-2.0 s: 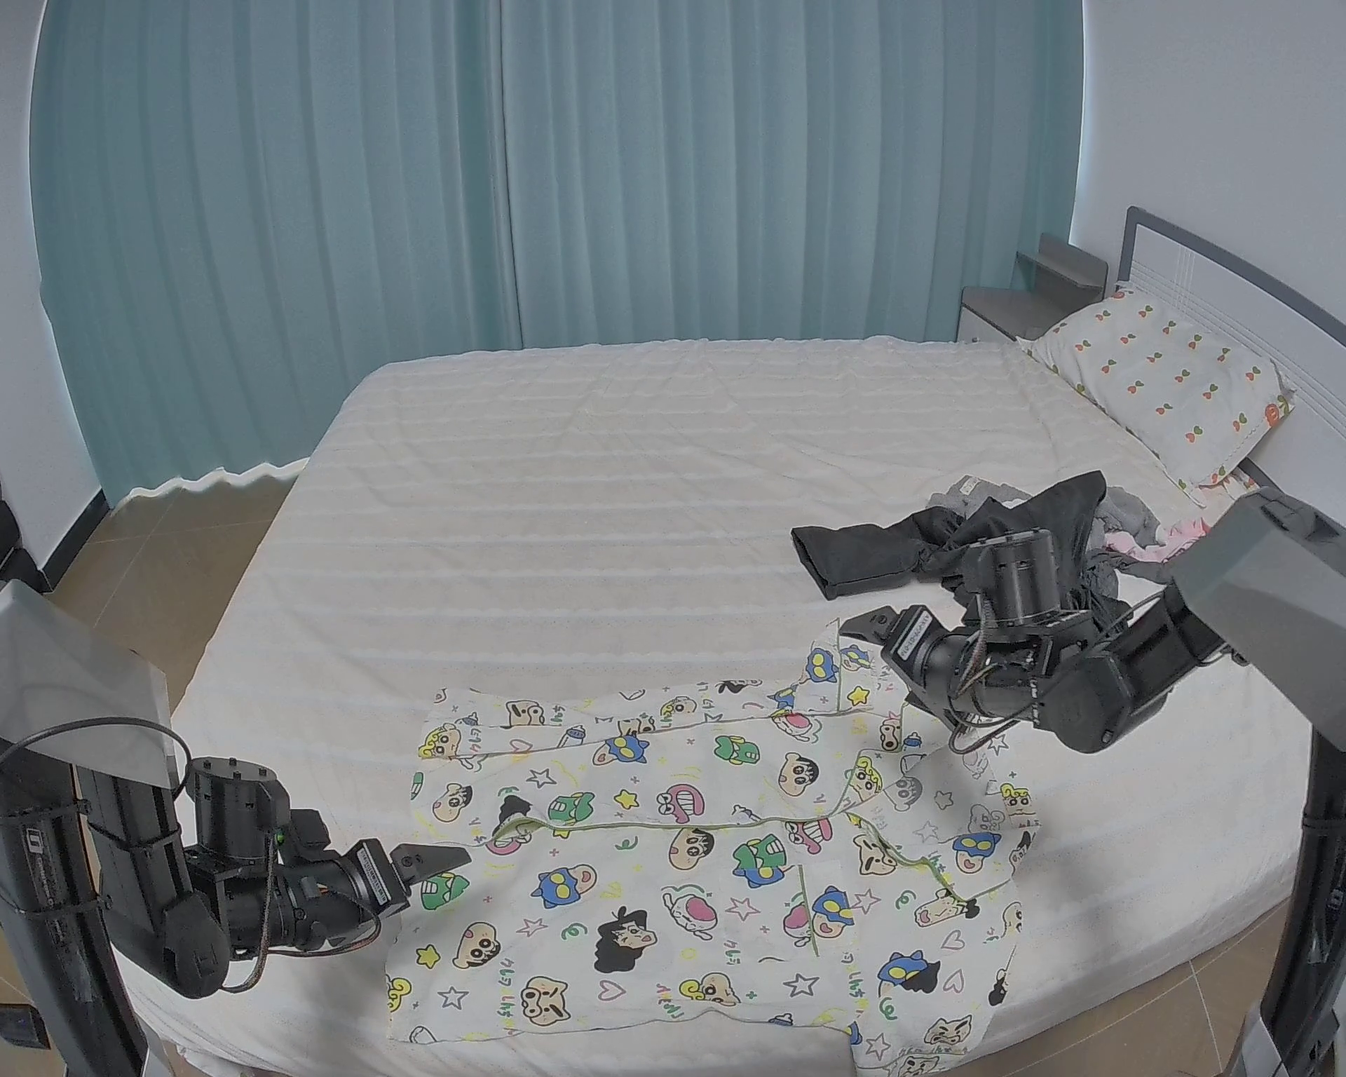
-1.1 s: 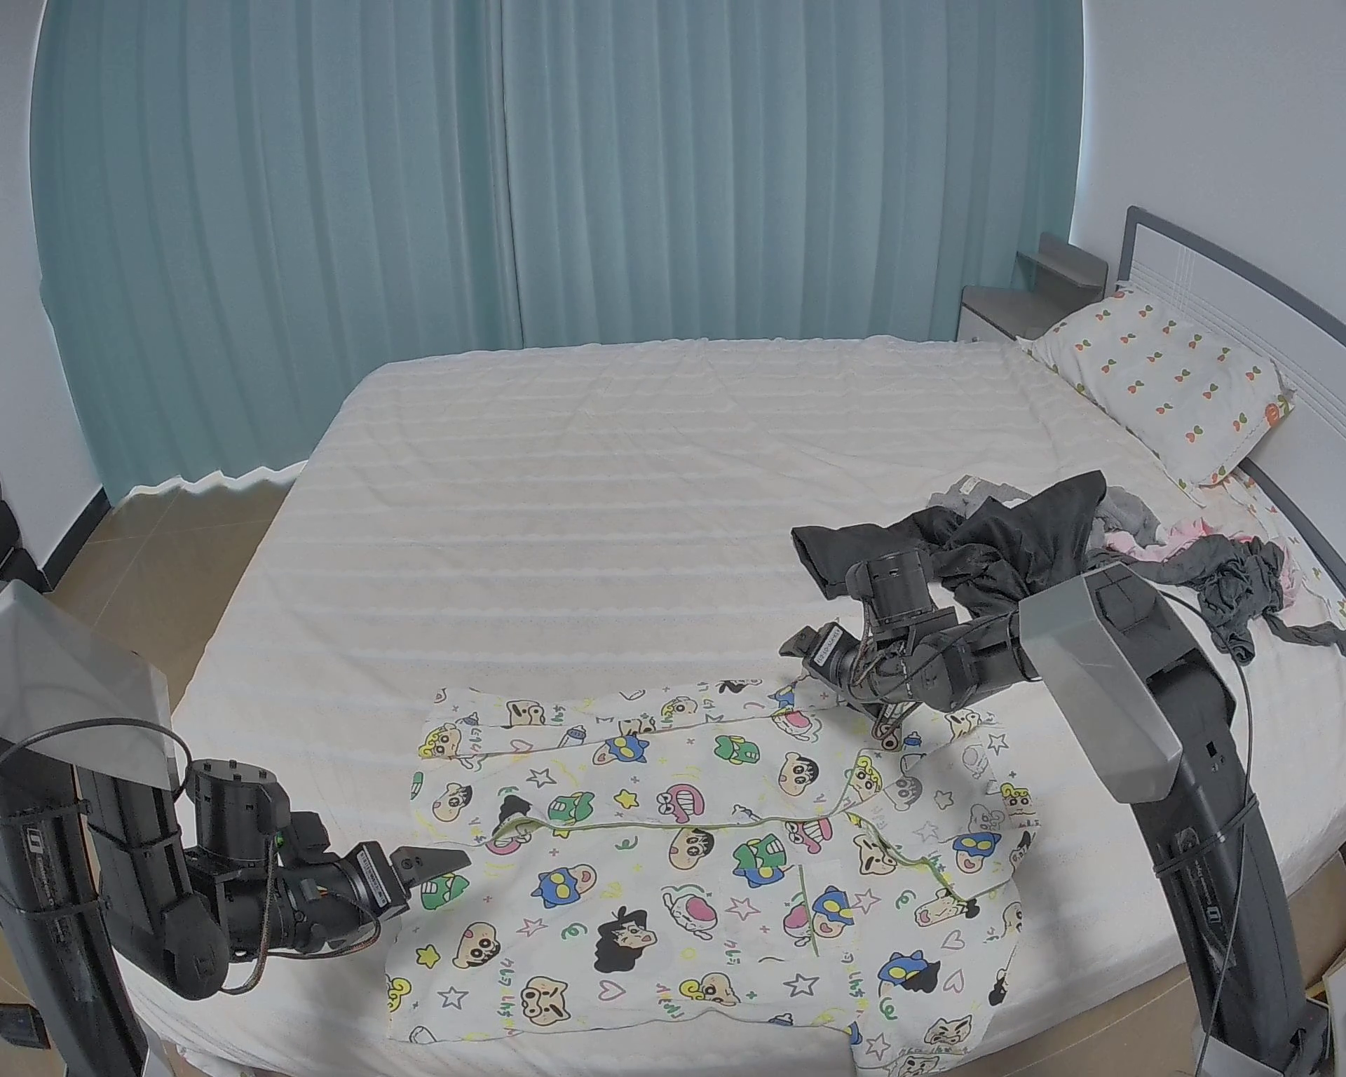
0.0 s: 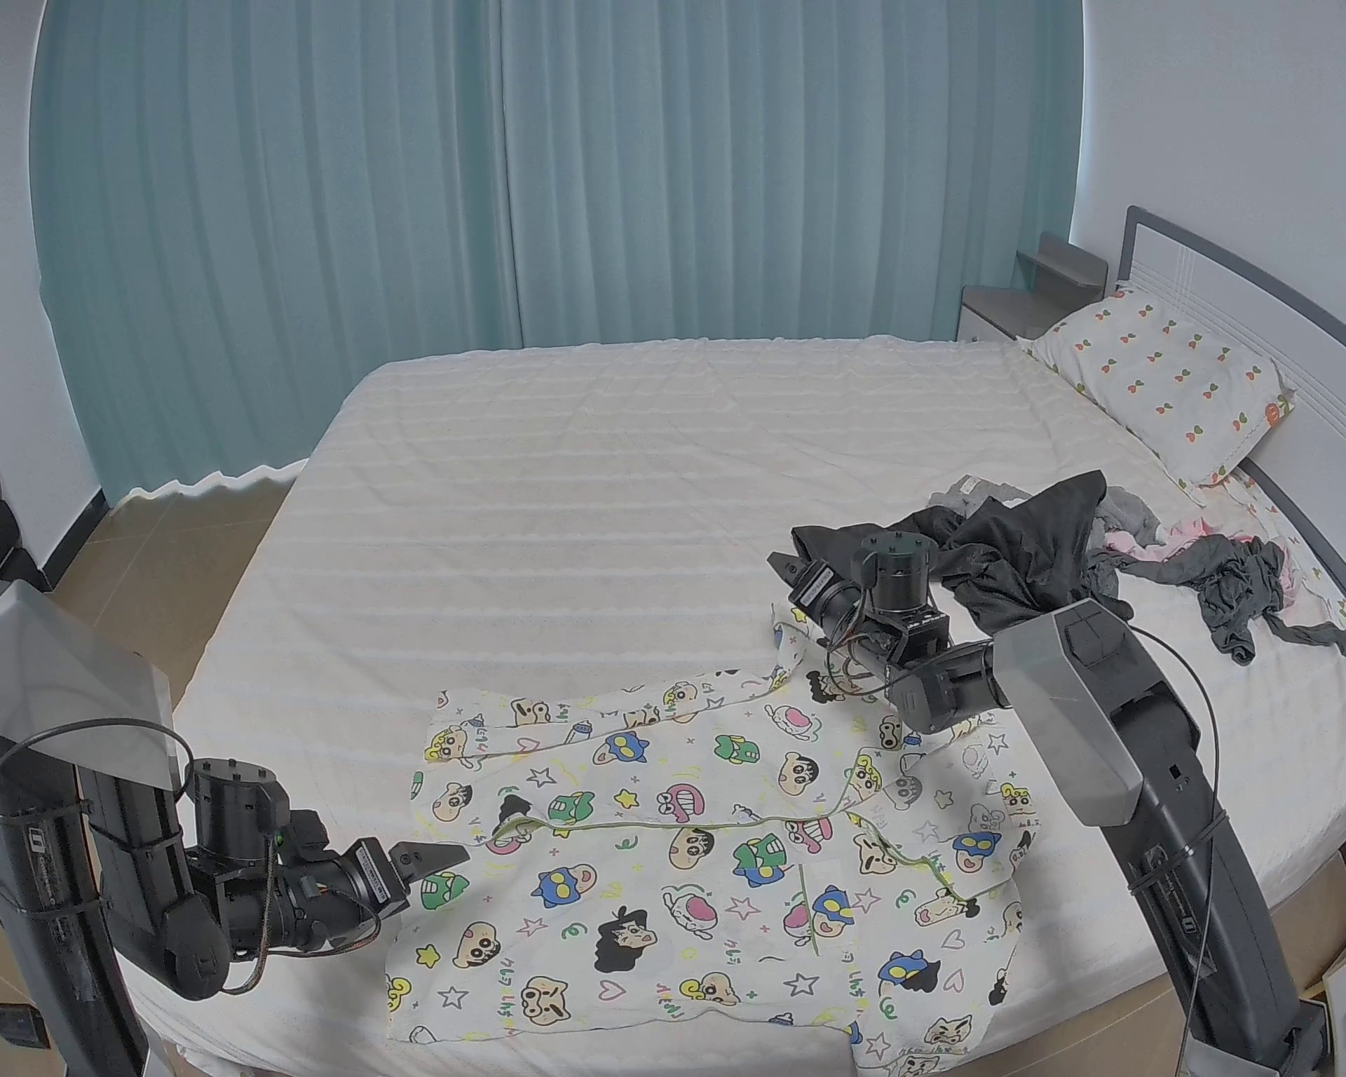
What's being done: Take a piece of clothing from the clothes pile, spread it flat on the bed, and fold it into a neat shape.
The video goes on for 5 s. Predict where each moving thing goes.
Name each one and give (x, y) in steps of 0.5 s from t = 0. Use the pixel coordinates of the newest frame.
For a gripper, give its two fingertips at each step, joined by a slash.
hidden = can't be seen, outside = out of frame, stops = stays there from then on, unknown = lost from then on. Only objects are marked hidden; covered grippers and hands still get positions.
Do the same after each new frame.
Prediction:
cartoon-print pajama shirt: (728, 854) (728, 854) (728, 854) (728, 854) (728, 853) (731, 852) (734, 854) (734, 854) (734, 854) (735, 871) (736, 894)
robot's left gripper: (406, 902)/(463, 856) (406, 902)/(463, 856) (406, 901)/(464, 856) (406, 901)/(464, 856) (406, 902)/(464, 856) (406, 902)/(464, 856) (407, 899)/(464, 853) (421, 805)/(477, 753) (453, 776)/(520, 728) (466, 771)/(533, 724) (466, 812)/(538, 767)
robot's right gripper: (782, 552)/(836, 600) (833, 592)/(895, 624) (854, 667)/(921, 677) (854, 651)/(922, 658) (886, 673)/(894, 674) (923, 661)/(926, 662) (909, 653)/(966, 670) (941, 651)/(1003, 682) (965, 651)/(1024, 693) (955, 664)/(1014, 705) (954, 669)/(1014, 709)

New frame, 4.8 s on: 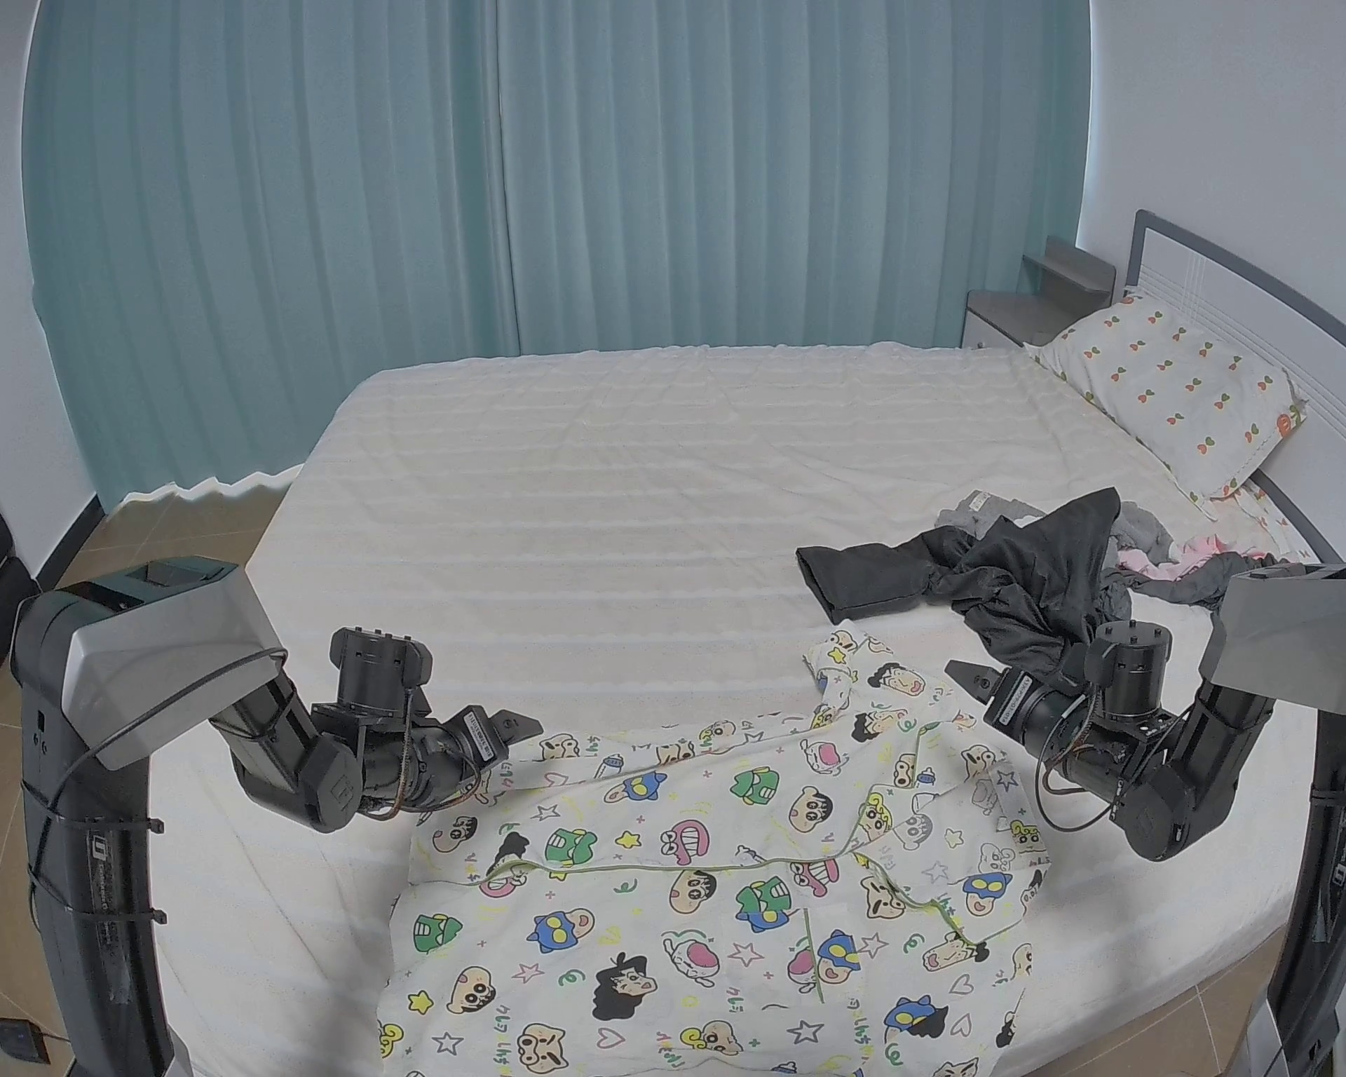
robot's left gripper: (469, 779)/(538, 734) (459, 823)/(536, 779) (476, 800)/(555, 760) (483, 796)/(566, 764) (483, 710)/(554, 662) (479, 681)/(537, 624) (420, 695)/(490, 673) (420, 724)/(487, 711) (458, 737)/(487, 732) (464, 703)/(467, 702) (433, 672)/(436, 670)
robot's right gripper: (952, 668)/(1012, 708) (954, 670)/(1014, 711) (949, 663)/(1010, 703) (949, 665)/(1010, 704) (950, 663)/(1011, 703) (952, 667)/(1012, 706) (950, 691)/(1011, 727) (931, 707)/(994, 741) stops

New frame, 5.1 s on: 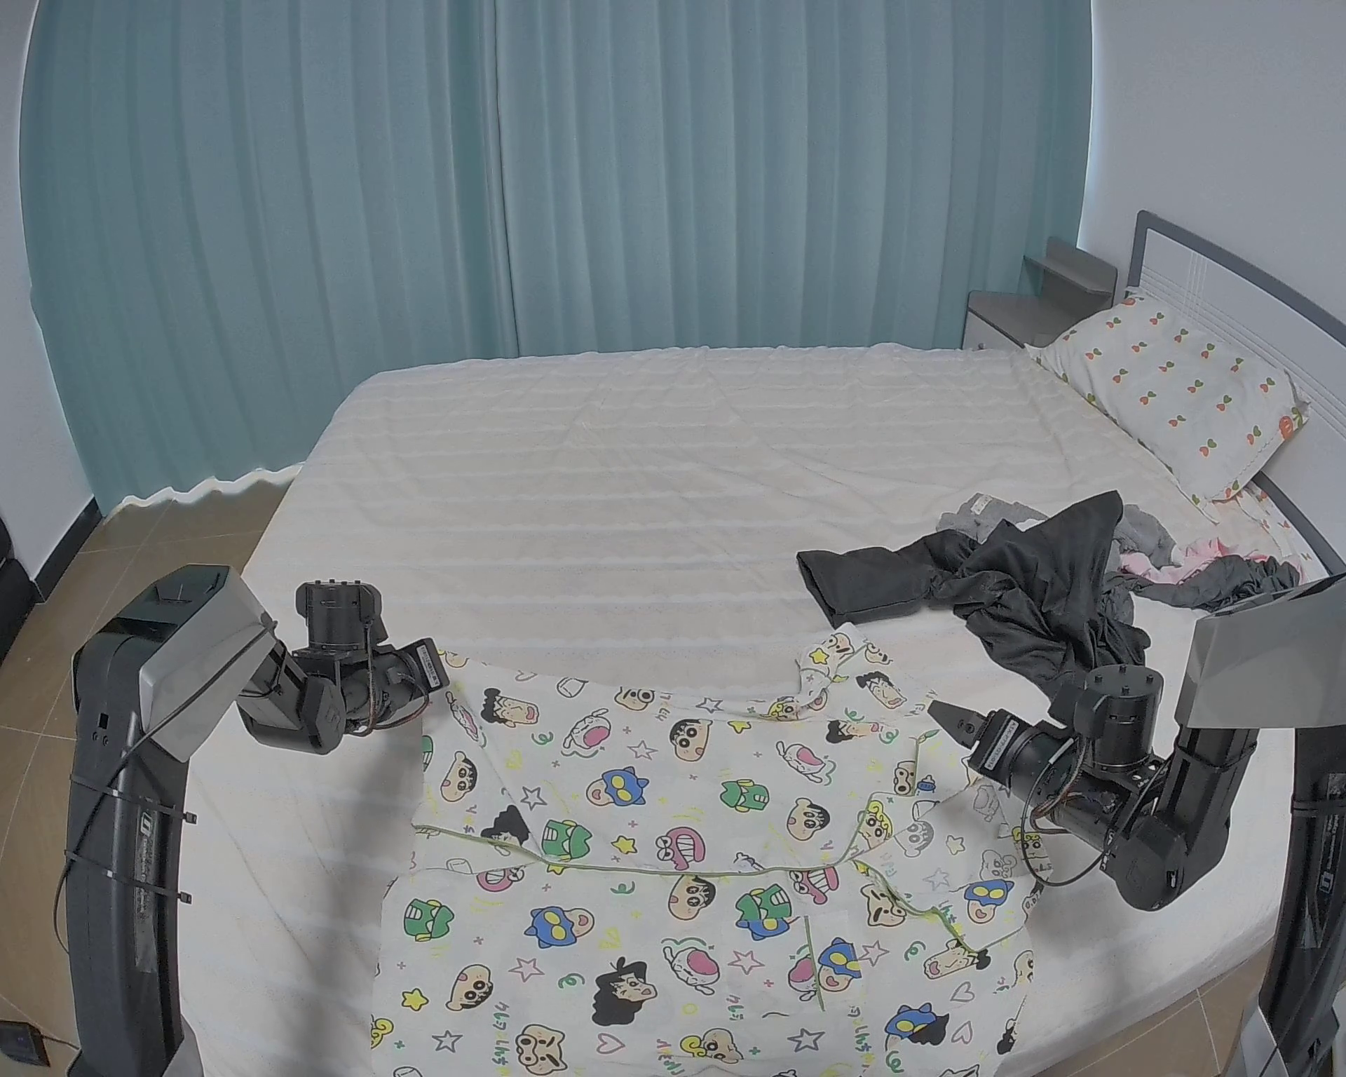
cartoon-print pajama shirt: (719, 881) (719, 883) (719, 883) (719, 862) (719, 828) (717, 758) (715, 745) stops
robot's left gripper: (429, 670)/(432, 669) (419, 659)/(422, 658) (373, 683)/(431, 643) (360, 755)/(414, 705) (348, 829)/(408, 789) (353, 873)/(426, 868) (385, 857)/(464, 857) (402, 866)/(485, 875) (455, 872)/(460, 872) (461, 840)/(465, 839) (456, 836)/(460, 835)
robot's right gripper: (936, 705)/(998, 739) (941, 702)/(1003, 737) (952, 703)/(1013, 739) (973, 761)/(1035, 793) (981, 822)/(1041, 849) (982, 823)/(1043, 849) (981, 823)/(1042, 849) (975, 829)/(1037, 854) (963, 860)/(1030, 875) (935, 899)/(1005, 886) (910, 902)/(973, 888)

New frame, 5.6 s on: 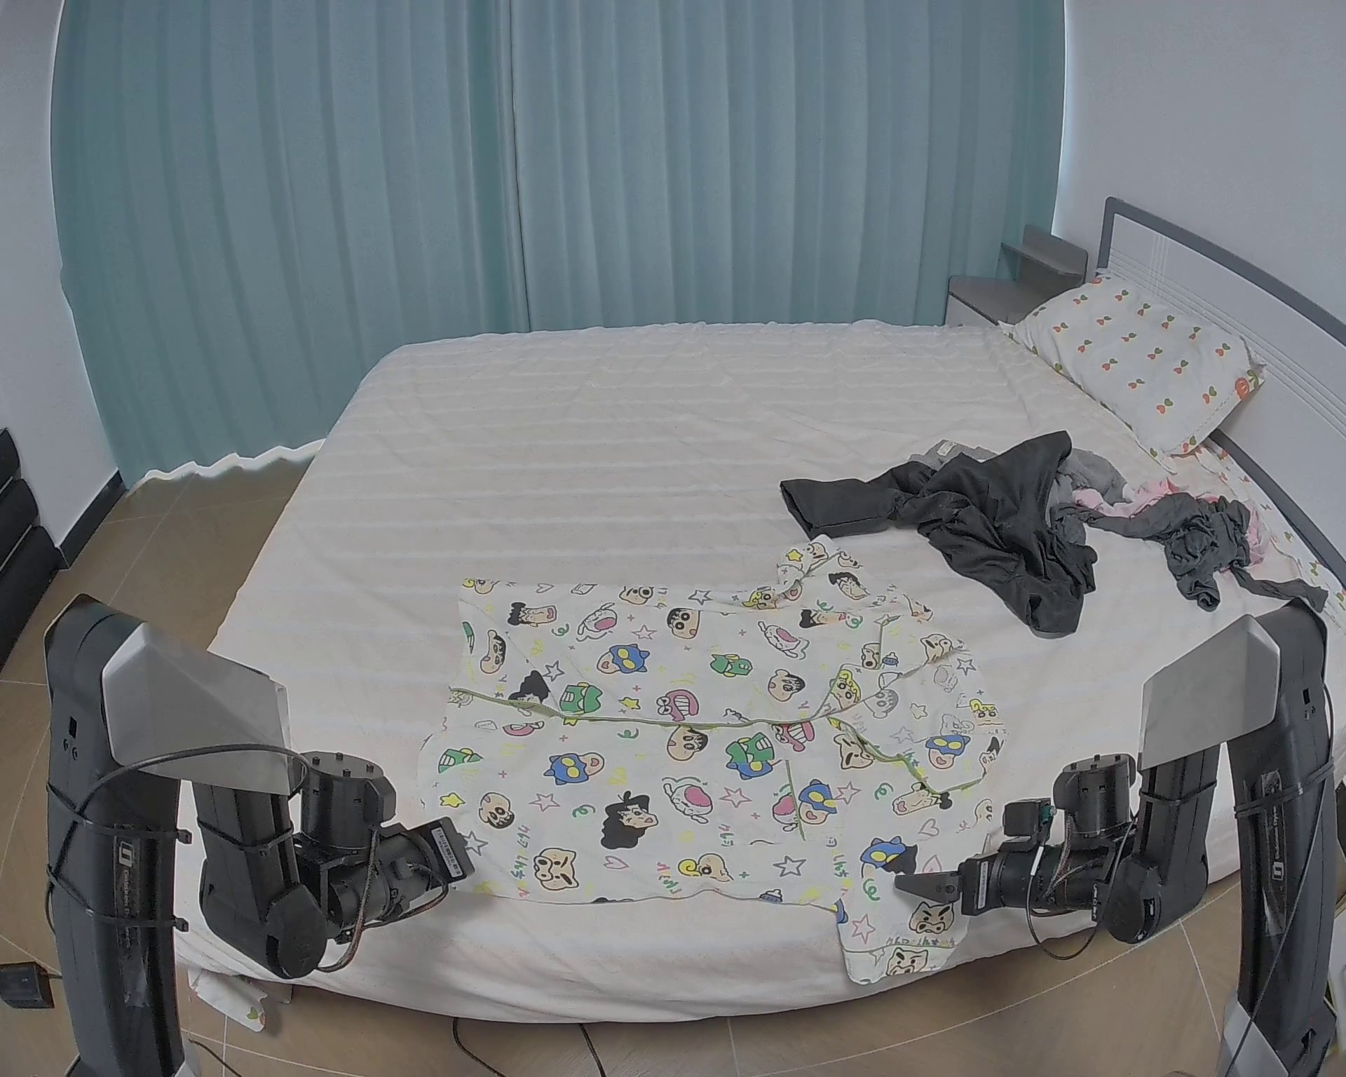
cartoon-print pajama shirt: (717, 745) (718, 745) (719, 745) (719, 744) (722, 740) (727, 735) (730, 731) (733, 726) (736, 721) (740, 709) (731, 693)
robot's left gripper: (456, 841)/(459, 840) (456, 842)/(460, 841) (451, 855)/(454, 854) (435, 847)/(438, 846) (439, 828)/(443, 827) (442, 811)/(445, 809) (446, 759)/(449, 757) (445, 757)/(449, 755) (444, 763)/(447, 762) (441, 748)/(445, 746) (454, 681)/(458, 679)
robot's right gripper: (901, 879)/(955, 864) (933, 881)/(936, 880) (951, 909)/(953, 907) (966, 903)/(968, 902) (959, 882)/(961, 882) (971, 827)/(973, 826) (969, 821)/(976, 819) (904, 865)/(950, 847) (932, 848)/(934, 847) (955, 789)/(956, 790) (952, 727)/(953, 728)

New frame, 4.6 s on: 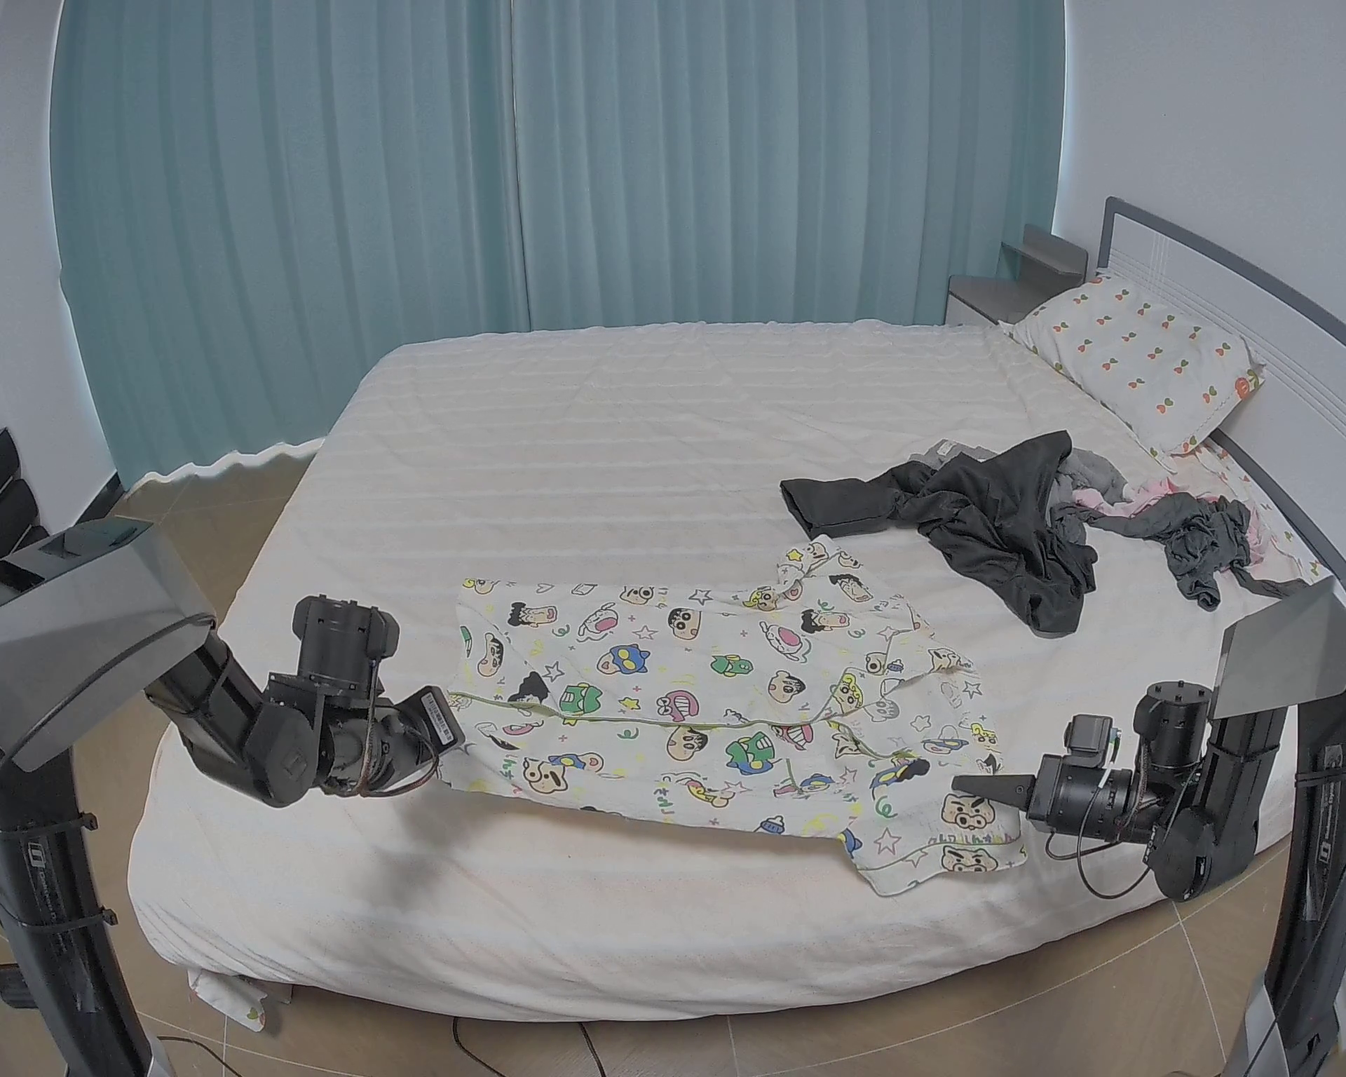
cartoon-print pajama shirt: (740, 707) (729, 690) (720, 681) (723, 688) (723, 689) (723, 697) (725, 736) (726, 765) stops
robot's left gripper: (442, 737)/(445, 735) (459, 673)/(462, 671) (466, 672)/(469, 670) (437, 683)/(501, 631) (417, 684)/(479, 627) (407, 754)/(462, 683) (422, 799)/(473, 723) (424, 803)/(474, 729) (427, 812)/(477, 740) (430, 817)/(481, 745) (432, 820)/(484, 748)
robot's right gripper: (956, 773)/(957, 774) (951, 716)/(952, 718) (945, 695)/(947, 696) (945, 674)/(977, 704) (983, 679)/(1017, 716) (984, 716)/(1022, 752) (951, 779)/(994, 809) (939, 810)/(984, 839) (929, 832)/(975, 857) (929, 841)/(975, 864) (921, 828)/(946, 841)

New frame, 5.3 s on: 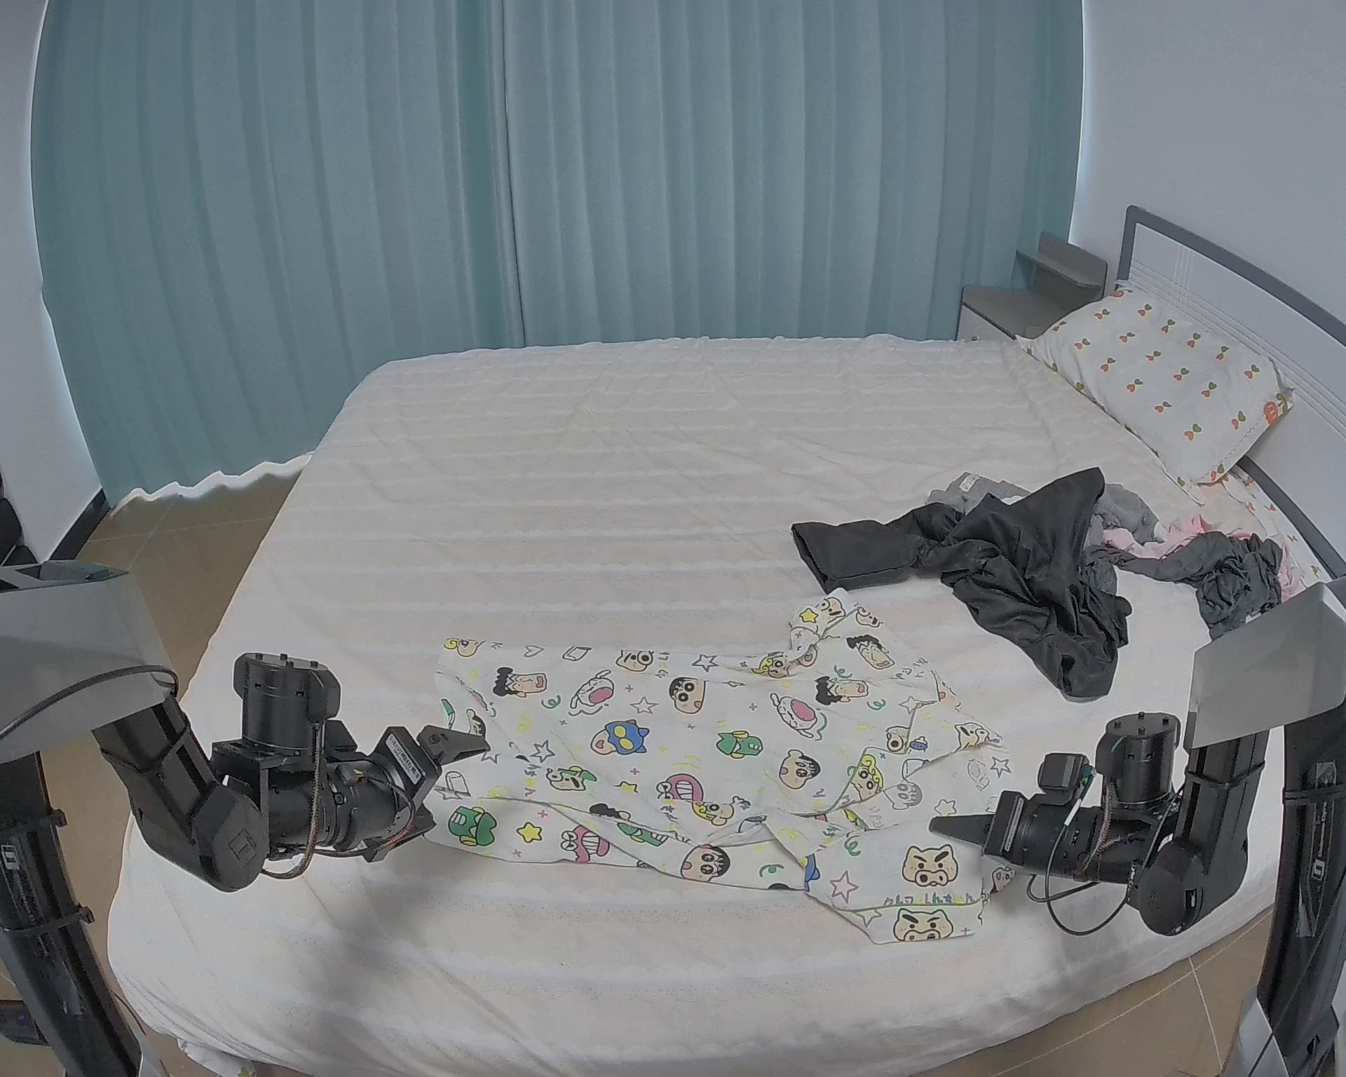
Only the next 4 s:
robot's left gripper: (432, 821)/(484, 750) (432, 821)/(484, 749) (432, 823)/(484, 751) (431, 816)/(483, 745) (455, 790)/(516, 724) (474, 796)/(554, 752) (474, 801)/(559, 772) (482, 762)/(562, 724) (472, 703)/(536, 646)
robot's right gripper: (936, 818)/(938, 820) (958, 769)/(960, 770) (955, 738)/(956, 739) (949, 702)/(983, 732) (1000, 704)/(1040, 750) (1018, 709)/(1048, 766) stops

